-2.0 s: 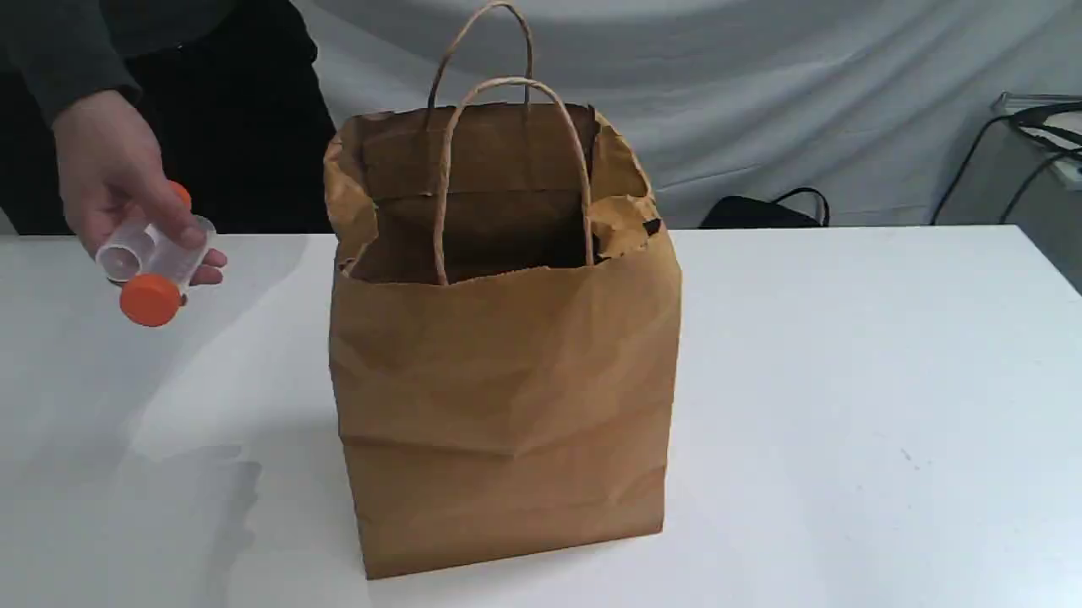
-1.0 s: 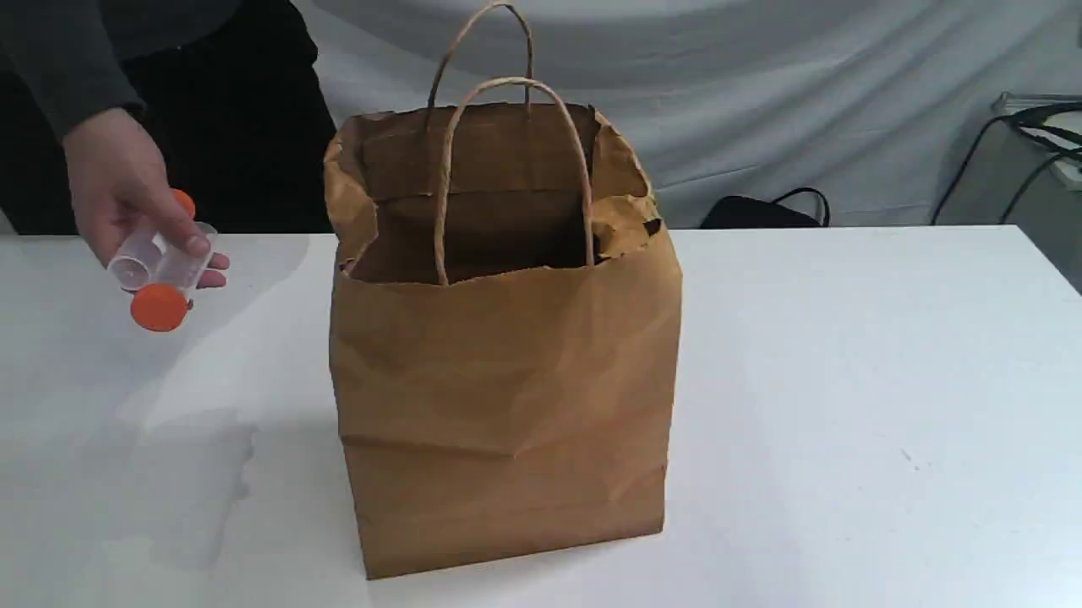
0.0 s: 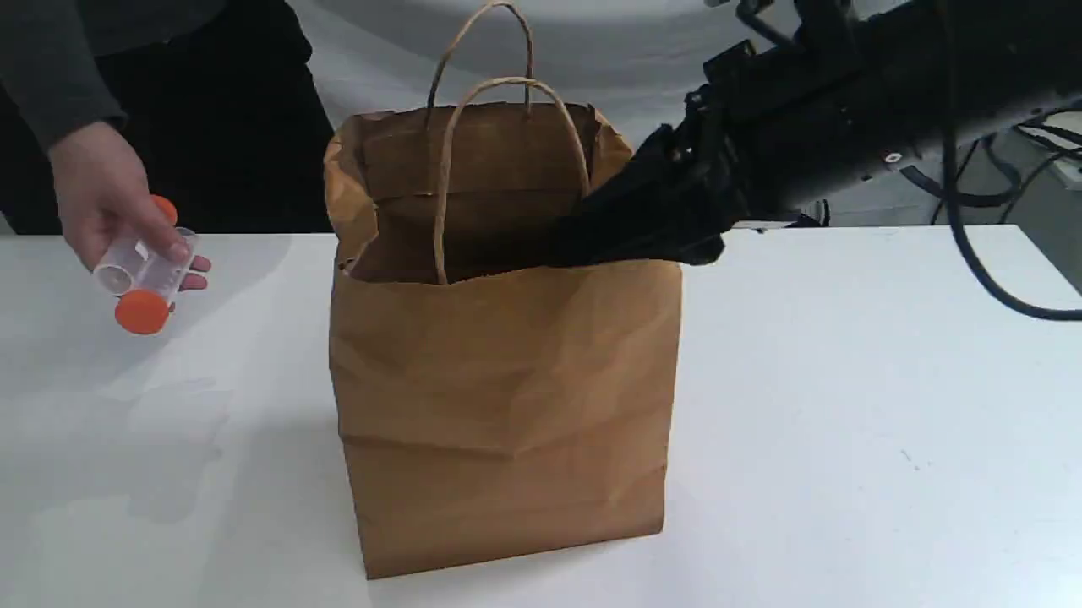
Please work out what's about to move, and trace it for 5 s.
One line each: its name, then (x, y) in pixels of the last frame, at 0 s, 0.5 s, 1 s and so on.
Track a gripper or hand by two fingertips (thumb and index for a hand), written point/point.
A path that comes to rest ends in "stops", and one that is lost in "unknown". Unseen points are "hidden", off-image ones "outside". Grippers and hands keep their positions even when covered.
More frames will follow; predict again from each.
brown paper bag: (506, 334) (506, 334) (507, 333) (507, 333) (507, 333) (507, 333) (507, 333) (507, 333) (505, 328) (513, 345) (541, 351)
clear tube with orange cap: (159, 280) (173, 271) (194, 259) (199, 258) (195, 260) (190, 262) (193, 256) (205, 245) (206, 241) (205, 241) hidden
clear tube with orange cap: (134, 247) (146, 238) (164, 225) (169, 224) (164, 226) (161, 228) (165, 224) (175, 212) (175, 207) (174, 209) hidden
human hand: (181, 253)/(210, 265) (195, 242)/(225, 257) (216, 227)/(246, 247) (221, 226)/(250, 246) (216, 229)/(245, 247) (211, 231)/(242, 248) (215, 226)/(244, 243) (227, 214)/(256, 232) (228, 210)/(259, 229) (226, 210)/(258, 229) outside
robot's left gripper: outside outside outside outside outside (254, 53)/(285, 58) (339, 133)/(392, 148) (387, 127)/(417, 138) (420, 146)/(431, 149) (425, 159)/(426, 159) (394, 226)/(394, 226)
robot's right gripper: (556, 251)/(603, 213) (514, 242)/(556, 208) (528, 224)/(528, 224) (529, 223)/(529, 223) (529, 223)/(529, 223) (528, 222)/(528, 222) (528, 222)/(528, 222) (528, 222)/(528, 222) (528, 222)/(528, 222) (523, 203)/(523, 203) outside

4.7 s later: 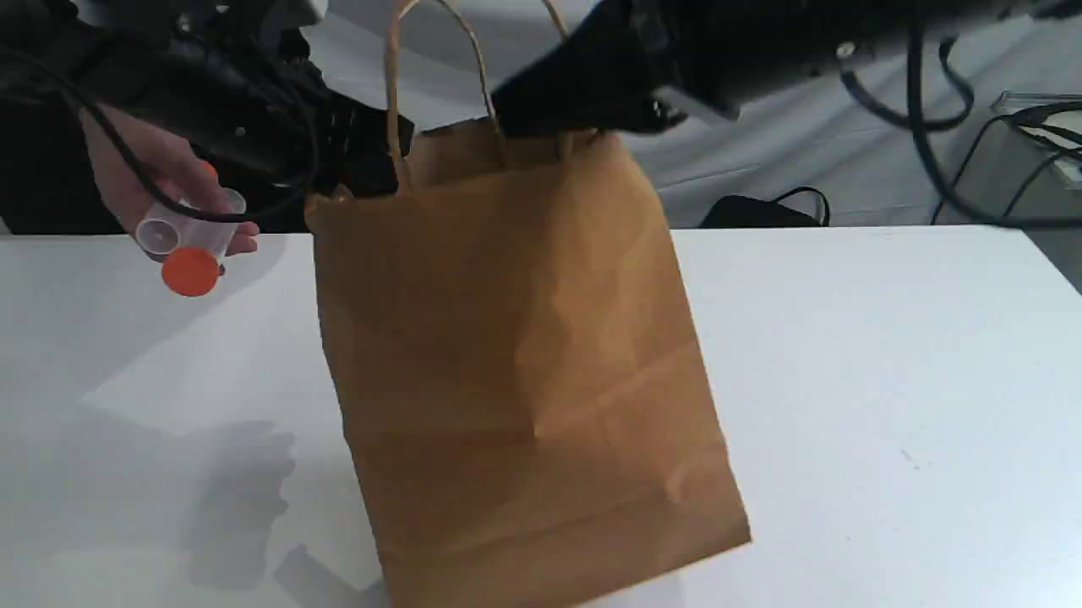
brown paper bag: (519, 358) (556, 346) (560, 345) (514, 321) (468, 302) (457, 323) (478, 343) (482, 353) stops
robot's left gripper: (401, 192)/(401, 192) (394, 231)/(394, 231) (394, 232)/(394, 232) (383, 115)/(383, 115) (379, 95)/(379, 95) (391, 149)/(391, 149) (370, 154)/(419, 164) (358, 139)/(418, 149) (344, 155)/(398, 166) (266, 94)/(312, 110) (232, 178)/(232, 178)
robot's right gripper: (494, 107)/(494, 107) outside outside outside (530, 181)/(530, 181) (524, 223)/(524, 223) (523, 225)/(523, 225) (498, 241)/(545, 211) (491, 196)/(577, 142) (620, 267)/(662, 229) (837, 236)/(837, 236)

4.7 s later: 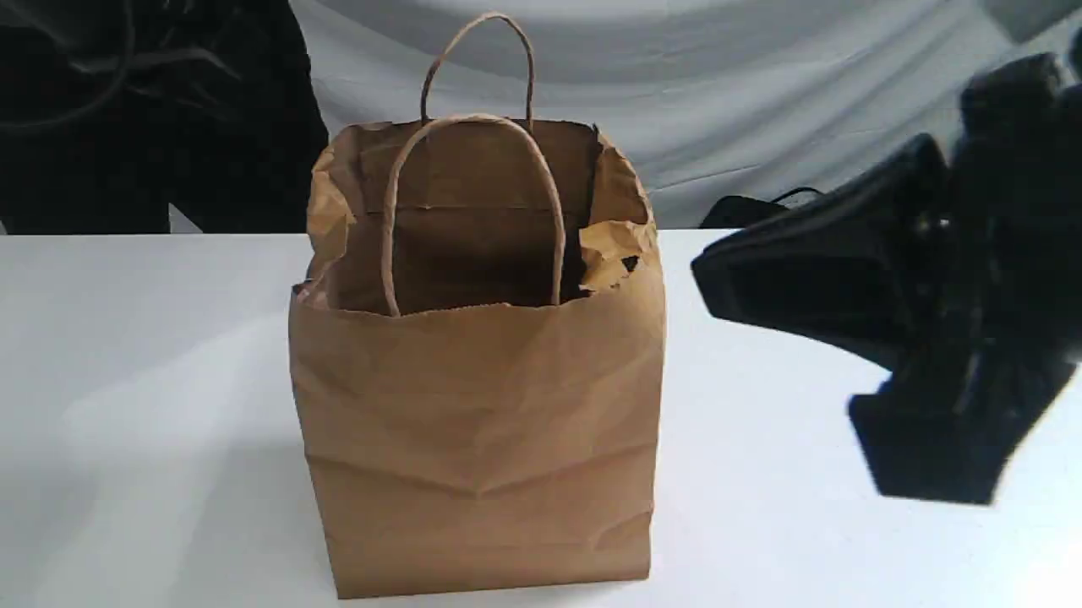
robot's left gripper: (252, 120)/(259, 122) (171, 227)/(171, 227) outside outside outside outside outside outside outside outside outside
robot's right gripper: (706, 287)/(707, 285) (947, 246)/(947, 246) (979, 382)/(979, 382) (974, 390)/(974, 390) (1017, 361)/(1017, 361) outside outside outside outside stops

